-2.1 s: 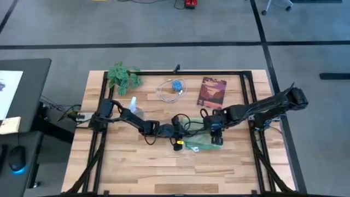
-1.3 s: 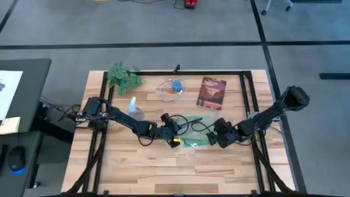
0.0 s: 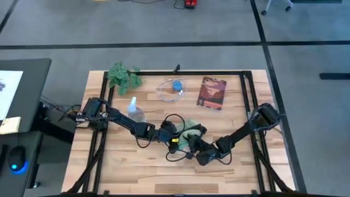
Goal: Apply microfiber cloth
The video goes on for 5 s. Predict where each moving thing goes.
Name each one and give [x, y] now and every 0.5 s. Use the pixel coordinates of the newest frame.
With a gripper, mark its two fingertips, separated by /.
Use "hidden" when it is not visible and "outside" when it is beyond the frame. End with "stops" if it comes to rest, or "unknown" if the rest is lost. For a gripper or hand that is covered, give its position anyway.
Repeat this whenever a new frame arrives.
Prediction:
right gripper: [186, 136]/[188, 134] [183, 135]/[185, 133] [186, 135]/[187, 134] [188, 136]/[189, 135] [188, 137]/[189, 135] [185, 138]/[186, 136] [184, 138]/[186, 137] [190, 137]/[191, 136] [196, 136]/[197, 135] [185, 138]/[187, 136] [183, 141]/[185, 139]

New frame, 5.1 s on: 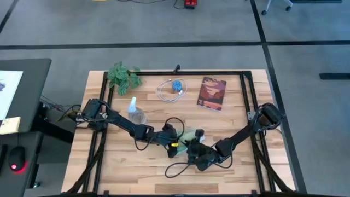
green microfiber cloth: [189, 141] [189, 141] [199, 136] [197, 137] [196, 139] [195, 140] [195, 141] [197, 140] [202, 136] [207, 133] [203, 135]
black smartphone: [188, 135] [188, 135] [191, 134] [192, 134] [192, 134] [192, 135] [195, 132] [198, 130] [197, 129] [196, 130] [196, 132]
left gripper: [182, 136]/[183, 138] [182, 136]/[183, 138] [185, 135]/[185, 137] [185, 136]/[186, 138] [185, 136]/[186, 138] [185, 136]/[186, 138] [188, 134]/[189, 136] [190, 132]/[190, 134] [190, 131]/[191, 134] [189, 132]/[190, 135] [189, 135]/[190, 137]
right gripper: [183, 141]/[185, 140] [183, 141]/[185, 140] [198, 137]/[200, 136] [195, 139]/[197, 138] [192, 141]/[194, 140] [189, 143]/[191, 142] [190, 145]/[192, 143] [192, 144]/[194, 143] [199, 139]/[200, 137] [204, 133]/[206, 132] [198, 138]/[200, 136]

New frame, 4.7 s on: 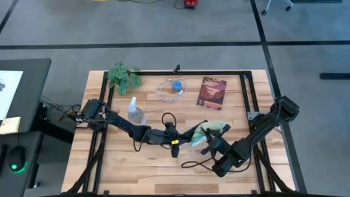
green microfiber cloth: [208, 132] [200, 137] [198, 139] [199, 139] [201, 139] [200, 139] [204, 138] [207, 139] [208, 142] [202, 150] [194, 160]
black smartphone: [195, 130] [196, 133] [195, 136] [195, 136] [196, 136] [195, 137] [196, 137] [195, 135] [192, 132] [190, 129] [189, 129]
left gripper: [189, 133]/[190, 135] [189, 136]/[190, 138] [188, 138]/[189, 140] [189, 138]/[189, 140] [189, 137]/[190, 140] [189, 139]/[189, 141] [189, 139]/[190, 141] [187, 136]/[188, 138] [184, 134]/[185, 136] [182, 131]/[183, 134] [181, 131]/[182, 133]
right gripper: [205, 131]/[207, 130] [193, 142]/[195, 140] [188, 145]/[190, 144] [190, 145]/[191, 144] [192, 144]/[194, 143] [189, 145]/[191, 143] [196, 143]/[198, 142] [203, 143]/[205, 142] [205, 144]/[207, 143] [201, 150]/[202, 149] [195, 157]/[196, 156]

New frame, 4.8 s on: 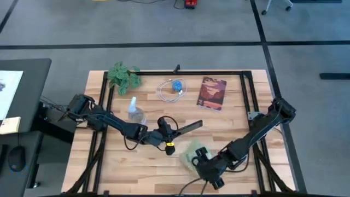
green microfiber cloth: [196, 158] [192, 163] [195, 160] [203, 145] [196, 137] [196, 134] [197, 131] [189, 136] [199, 129] [201, 124] [189, 135]
right gripper: [195, 155]/[197, 154] [194, 160]/[195, 159] [197, 158]/[199, 157] [205, 147]/[207, 146] [199, 140]/[200, 138] [197, 136]/[199, 134] [196, 132]/[197, 130] [185, 136]/[186, 135] [195, 129]/[197, 127] [197, 126]/[199, 125] [185, 135]/[186, 134]

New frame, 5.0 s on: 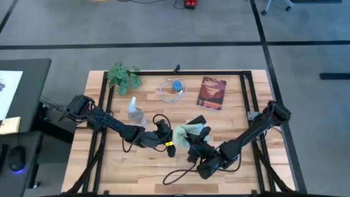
green microfiber cloth: [189, 135] [188, 139] [188, 139] [200, 127] [196, 129] [192, 131] [202, 124] [208, 122] [190, 142] [190, 145] [190, 147]
black smartphone: [192, 125] [193, 123] [193, 121] [190, 124] [190, 126] [190, 125] [189, 127] [186, 129] [176, 123] [174, 124] [175, 134]
left gripper: [184, 129]/[185, 131] [185, 127]/[185, 130] [185, 126]/[186, 128] [183, 129]/[184, 131] [182, 131]/[183, 133] [182, 130]/[183, 132] [181, 131]/[182, 133] [177, 133]/[179, 135] [168, 128]/[169, 130] [166, 129]/[167, 131] [167, 135]/[167, 137]
right gripper: [185, 135]/[186, 134] [183, 138]/[185, 137] [185, 138]/[186, 137] [198, 126]/[199, 125] [193, 129]/[194, 128] [189, 132]/[190, 130] [199, 126]/[201, 124] [207, 124]/[209, 123] [192, 141]/[194, 140] [186, 147]/[189, 144] [193, 146]/[196, 141]

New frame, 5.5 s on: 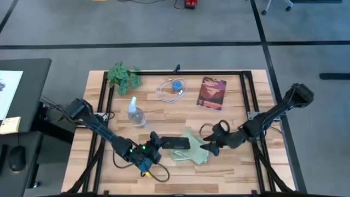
black smartphone: [175, 143] [178, 140] [179, 140] [184, 131] [191, 122] [190, 121] [187, 123] [187, 125] [189, 126] [188, 127] [184, 129]
left gripper: [167, 141]/[168, 143] [170, 140]/[170, 142] [170, 140]/[170, 142] [167, 136]/[169, 141] [173, 138]/[177, 146] [182, 133]/[184, 143] [186, 127]/[188, 135] [187, 126]/[189, 132] [188, 126]/[191, 132] [187, 127]/[188, 131] [184, 129]/[184, 132]
right gripper: [200, 146]/[203, 139] [191, 141]/[190, 136] [186, 140]/[186, 137] [190, 132]/[190, 130] [198, 126]/[198, 123] [197, 126]/[198, 123] [193, 127]/[194, 125] [193, 128]/[194, 126] [193, 130]/[194, 127] [192, 132]/[193, 128] [191, 135]/[192, 128]

